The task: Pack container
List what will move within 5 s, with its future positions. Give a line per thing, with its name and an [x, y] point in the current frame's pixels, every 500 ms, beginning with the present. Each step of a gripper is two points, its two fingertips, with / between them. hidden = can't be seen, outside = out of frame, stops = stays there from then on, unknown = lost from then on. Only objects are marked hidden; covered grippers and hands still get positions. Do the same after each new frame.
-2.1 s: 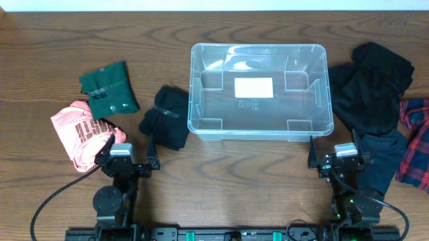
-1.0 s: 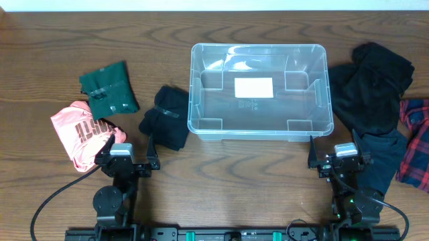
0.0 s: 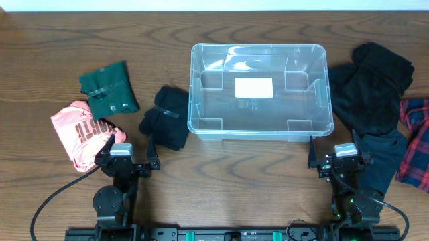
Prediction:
large black garment: [370, 88] [370, 88] [370, 88] [370, 88] [370, 88] [370, 88] [370, 88] [371, 88] [341, 68] [301, 67] [279, 89]
left gripper: [113, 135]/[151, 135] [113, 135]/[151, 135] [114, 136]/[151, 135] [114, 141]/[153, 139] [109, 126]/[145, 121] [111, 125]/[147, 119] [111, 125]/[147, 119] [111, 125]/[147, 119] [111, 125]/[147, 120] stops
right gripper: [312, 137]/[353, 131] [316, 132]/[356, 128] [321, 126]/[358, 125] [356, 108]/[392, 100] [385, 112]/[412, 107] [381, 112]/[406, 100] [381, 108]/[401, 98] [382, 104]/[395, 96] [359, 87]/[362, 81] [323, 83]/[324, 76] [297, 89]/[296, 75]

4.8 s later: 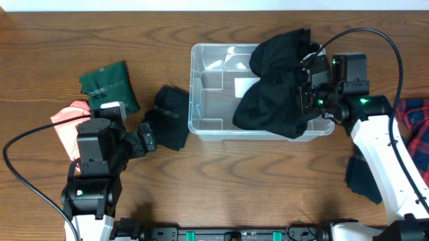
red and navy plaid garment: [417, 143] [417, 143] [417, 143] [417, 143] [417, 143] [417, 143] [417, 143] [417, 141] [409, 75] [267, 50] [250, 77]
folded navy garment: [376, 163] [376, 163] hidden [376, 163] [376, 163] [376, 163] [376, 163] [376, 163] [369, 158] stops
right gripper: [299, 90]/[299, 84] [293, 86]/[291, 62] [280, 92]/[278, 68] [272, 90]/[269, 67] [357, 102]/[361, 85] outside [410, 127]/[424, 114] [410, 131]/[420, 122] [410, 86]/[416, 79] [279, 72]/[276, 66] [246, 97]/[240, 77]

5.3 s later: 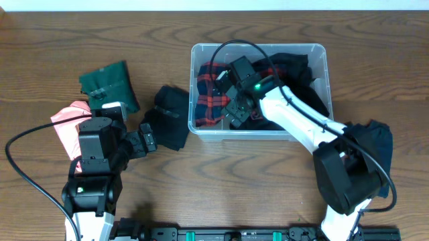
folded navy garment: [369, 158] [369, 158] [369, 158] [369, 158] [369, 158] [368, 157] [320, 114] [273, 72] [234, 85] [227, 90] [227, 90]
right gripper: [227, 112]/[219, 84] [228, 102]/[220, 72] [231, 105]/[222, 78] [305, 127]/[295, 102] [395, 153]/[385, 130] [379, 151]/[381, 141] [331, 115]/[332, 106] [282, 78]/[284, 71] [240, 82]/[243, 74] [228, 74]/[227, 53] [220, 99]/[211, 73]

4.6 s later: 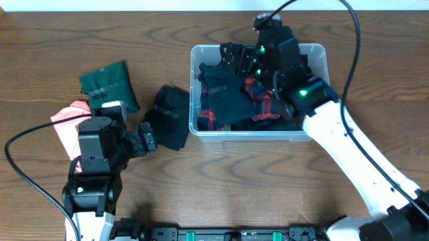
small folded black garment: [166, 118] [166, 118] [166, 118] [165, 116] [163, 112] [161, 107] [192, 91] [216, 86] [218, 93] stops
left gripper: [111, 127]/[147, 123] [111, 127]/[147, 123] [133, 112]/[150, 123] [147, 102]/[152, 121] [147, 103]/[150, 116] [147, 104]/[148, 110] [179, 91]/[181, 97] [204, 88]/[207, 94] [204, 74]/[213, 89] [200, 72]/[213, 95] [204, 82]/[217, 105]
right gripper: [227, 71]/[225, 47] [219, 106]/[208, 79] [250, 94]/[245, 67] [274, 86]/[273, 59] [281, 89]/[280, 60] [288, 91]/[287, 62] [326, 90]/[330, 61] [348, 90]/[355, 61] stops

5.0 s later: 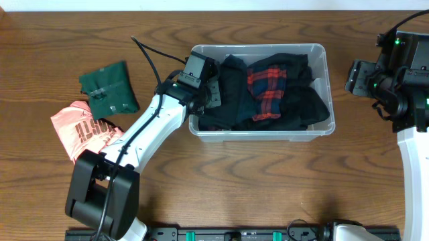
clear plastic bin: [261, 92] [264, 91] [263, 91] [261, 92] [258, 93] [254, 94] [247, 97] [244, 98] stops
large black garment: [280, 94] [283, 94] [283, 94] [281, 95] [279, 95] [275, 97] [269, 100] stops
red and navy plaid garment: [241, 96] [244, 95] [244, 95] [242, 96] [239, 97] [235, 98] [230, 101] stops
folded navy garment: [229, 90] [232, 89] [231, 89] [230, 89] [227, 91] [223, 92] [217, 95] stops
small folded black garment: [217, 94] [221, 94] [220, 94] [218, 95] [215, 95] [211, 97] [205, 102] [201, 104] stops
pink printed shirt: [86, 135] [86, 135] [86, 135] [86, 135] [86, 135] [86, 135] [86, 135] [86, 135] [87, 135] [88, 135] [95, 133]
left gripper: [204, 82]/[217, 105] [207, 82]/[220, 105] [203, 83]/[215, 103] [200, 85]/[212, 102] [201, 89]/[212, 105] [199, 91]/[210, 107] [167, 79]/[175, 102] [91, 91]/[104, 110] [71, 116]/[72, 135] [83, 125]/[72, 148] [87, 133]/[85, 139]

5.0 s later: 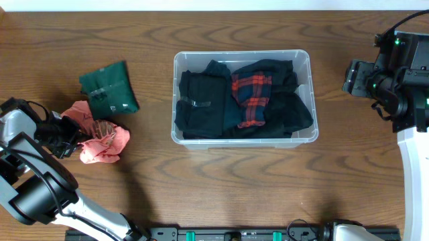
pink printed shirt: [95, 133] [93, 102] [175, 82] [239, 91] [244, 100] stops
folded green garment: [109, 90] [110, 90] [111, 90] [111, 90] [111, 90] [111, 90] [111, 90] [111, 90] [111, 90] [115, 86] [152, 69]
left gripper: [87, 133]/[85, 139] [93, 107]/[90, 114] [172, 89]/[171, 96] [236, 93]/[235, 101] [250, 82]/[247, 104] [248, 90]/[243, 112] [225, 72]/[221, 99] [159, 72]/[152, 100] [101, 79]/[92, 103] [109, 82]/[104, 94] [143, 74]/[142, 81]
right gripper: [345, 90]/[352, 61] [345, 90]/[352, 61] [345, 90]/[352, 61] [345, 90]/[352, 61] [345, 90]/[352, 61] [345, 90]/[352, 61] [361, 88]/[369, 61] [375, 88]/[387, 64] [386, 88]/[401, 66] stops

